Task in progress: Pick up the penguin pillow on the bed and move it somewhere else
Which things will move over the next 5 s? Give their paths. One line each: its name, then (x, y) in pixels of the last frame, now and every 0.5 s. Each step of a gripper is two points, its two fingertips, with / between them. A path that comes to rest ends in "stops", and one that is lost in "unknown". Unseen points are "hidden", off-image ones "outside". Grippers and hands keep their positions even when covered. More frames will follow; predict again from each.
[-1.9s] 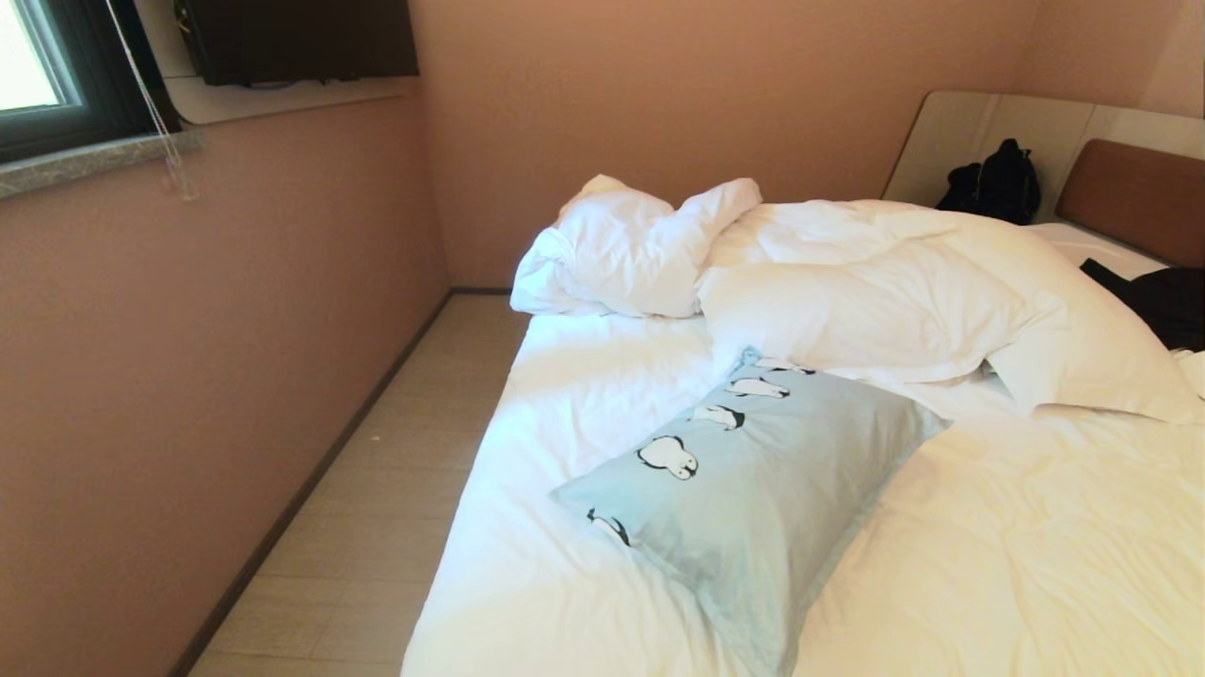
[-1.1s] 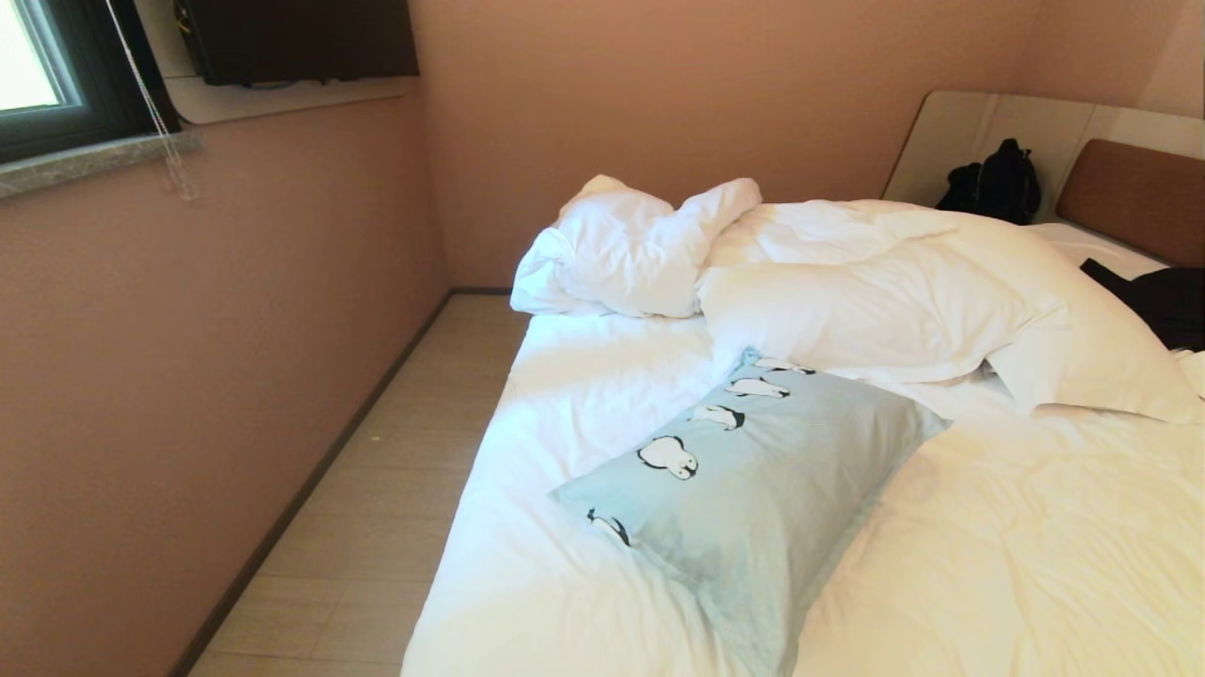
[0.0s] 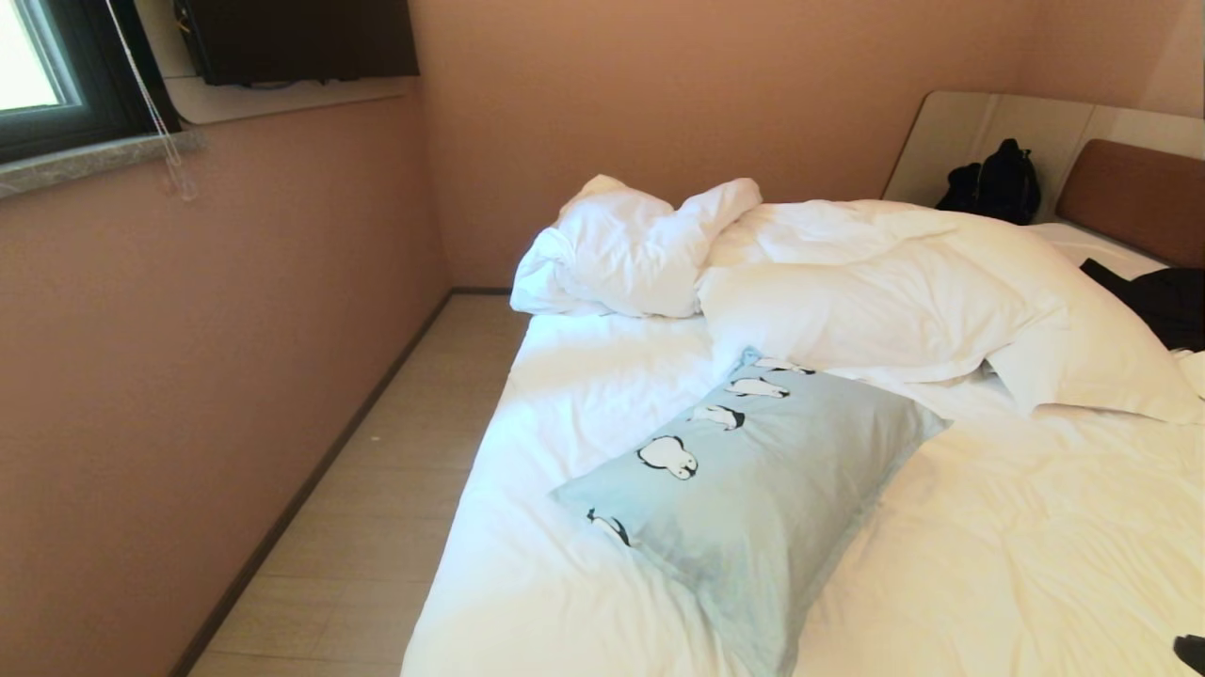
light blue penguin pillow: (759, 481) (759, 481) (759, 481) (759, 481) (759, 481) (759, 481) (757, 481) (745, 476) (732, 469) (717, 458) (706, 444)
robot's right gripper: (1166, 623)/(1166, 622) (983, 539)/(984, 539) (905, 490)/(905, 490) (881, 460)/(881, 460) (873, 469)/(901, 487) (861, 469)/(905, 497) (838, 468)/(888, 499) (802, 467)/(854, 494) (763, 447)/(815, 469) (740, 432)/(791, 454) (720, 424)/(768, 445)

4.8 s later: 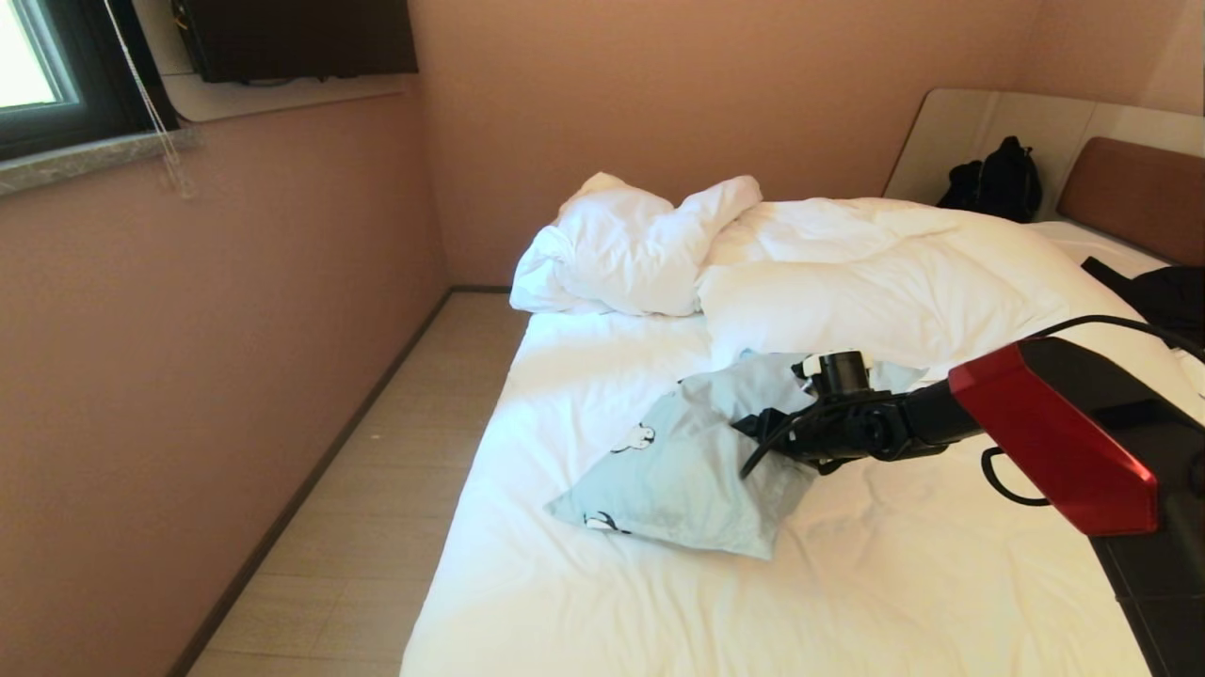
light blue penguin pillow: (708, 451) (704, 432) (700, 412) (702, 391) (727, 364) (748, 350) (764, 376) (803, 375) stops
robot's right gripper: (725, 422)/(774, 443) (729, 423)/(759, 436) (749, 398)/(749, 398) (784, 318)/(785, 319) (813, 276)/(813, 277) (810, 276)/(810, 278) (797, 282)/(798, 283) (804, 274)/(804, 275) stops

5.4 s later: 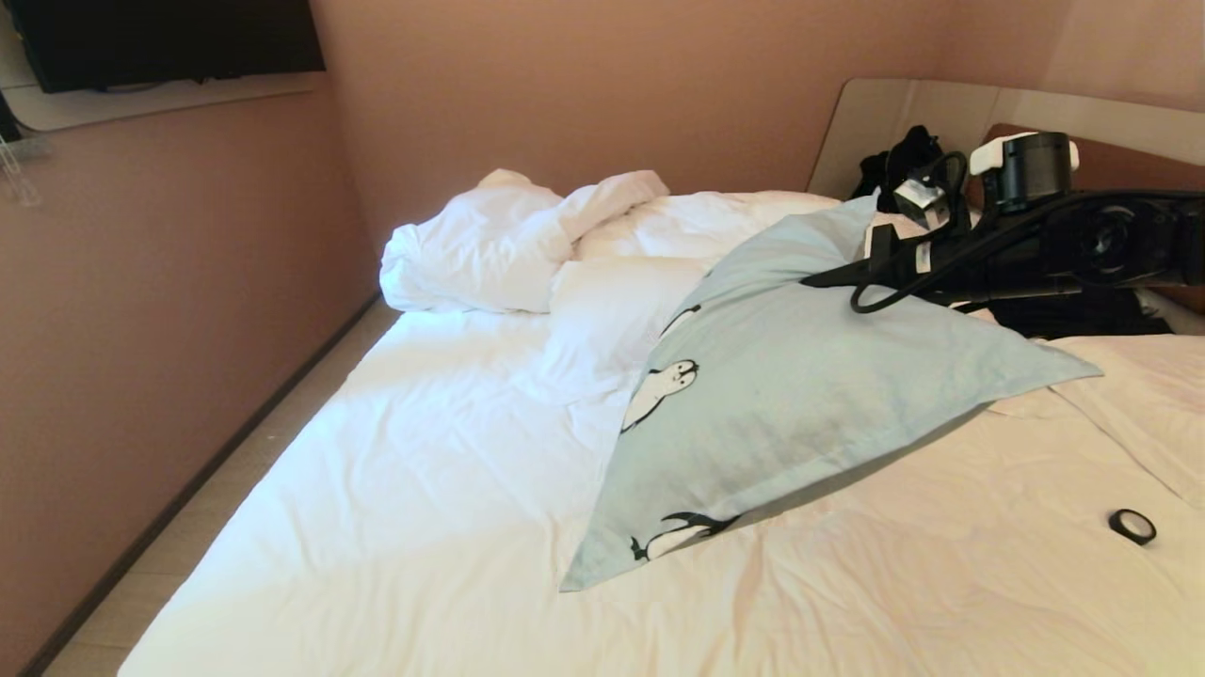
light blue penguin pillow: (810, 380) (808, 380) (807, 380) (805, 382) (800, 386) (800, 394) (800, 401) (854, 385) (899, 377) (942, 372) (976, 371)
robot's right gripper: (803, 275)/(804, 275) (803, 275)/(803, 276) (802, 277)/(802, 278) (799, 278)/(799, 279) (796, 278)/(796, 279) (794, 281)/(795, 282) (790, 287)/(791, 288) (843, 284)/(843, 284) (920, 271)/(921, 271) (954, 290)/(955, 290) (994, 278)/(994, 278)

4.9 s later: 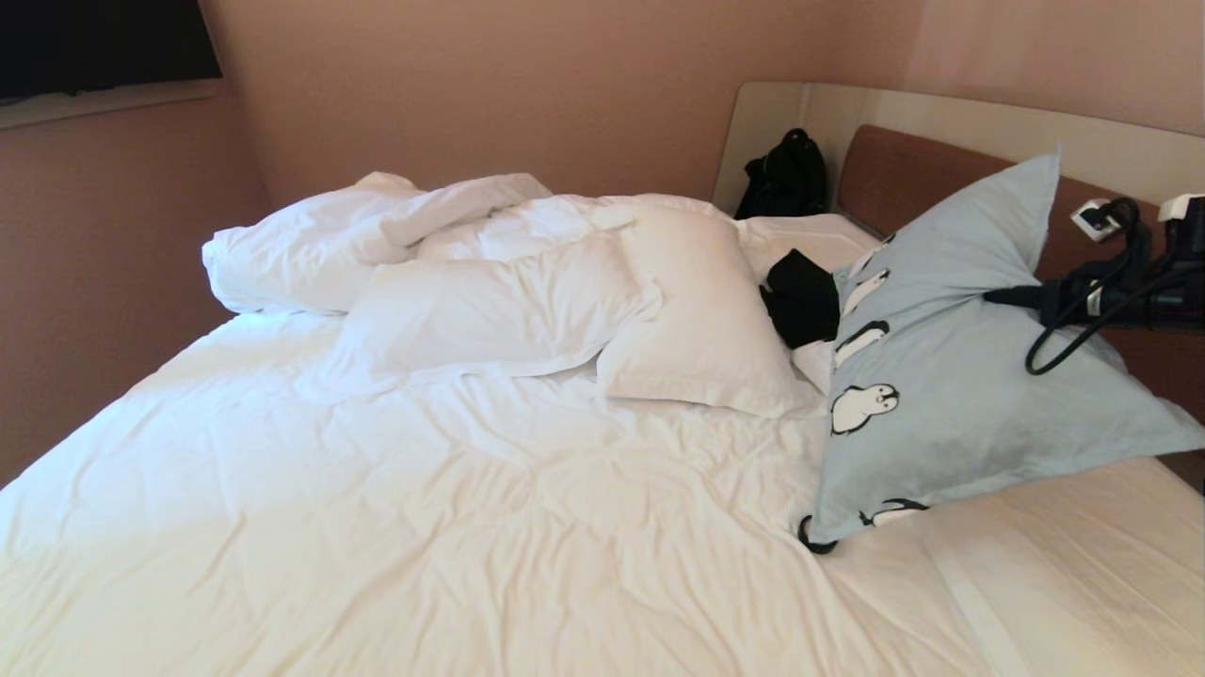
light blue penguin pillow: (975, 367) (981, 380) (1004, 374) (1019, 377) (1017, 395) (1030, 423) stops
robot's right gripper: (987, 280)/(988, 280) (988, 301)/(989, 301) (1023, 301)/(1024, 301) (1037, 304)/(1049, 303) (1033, 300)/(1067, 297) (1098, 239)/(1147, 239) (1121, 208)/(1145, 217) (1131, 287)/(1132, 287) outside outside outside

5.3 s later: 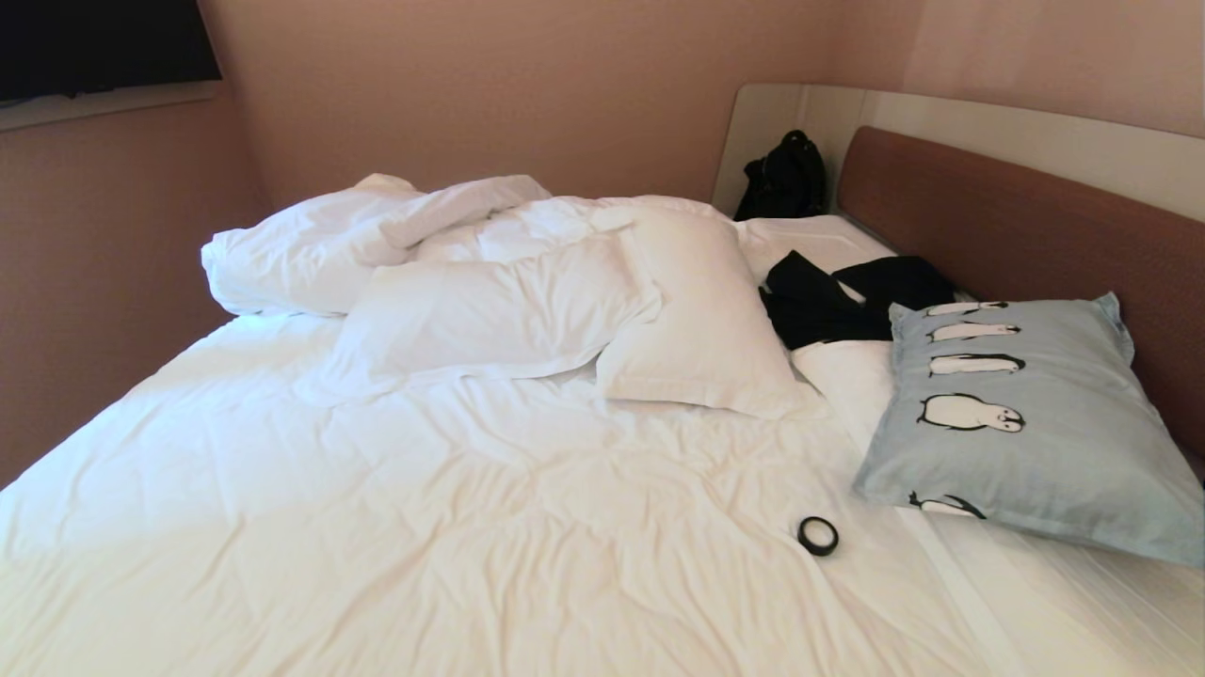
light blue penguin pillow: (1030, 423) (1030, 423) (1030, 423) (1030, 423) (1030, 423) (1030, 420) (1027, 419) (1030, 418) (1033, 413) (1056, 415) (1081, 418)
robot's right gripper: outside outside outside (1163, 500)/(1200, 552) (1107, 472)/(1136, 521) (1101, 443)/(1125, 494) (1084, 440)/(1102, 482) (1091, 461)/(1092, 462) (1104, 449)/(1104, 450) outside outside

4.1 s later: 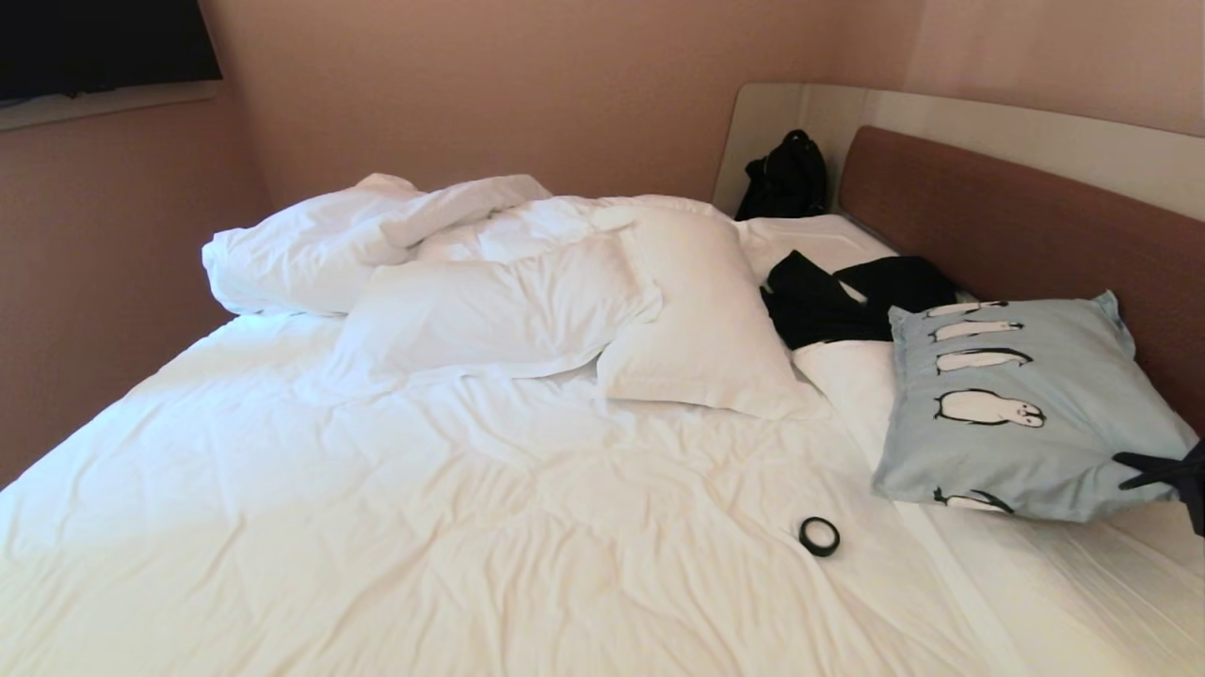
light blue penguin pillow: (1034, 412) (1059, 415) (1085, 419) (1104, 423) (1096, 434) (1090, 442) stops
robot's right gripper: (1114, 446)/(1114, 447) outside outside outside outside outside outside outside (1084, 230)/(1084, 230) (1062, 231)/(1062, 231) (1036, 281)/(1036, 281)

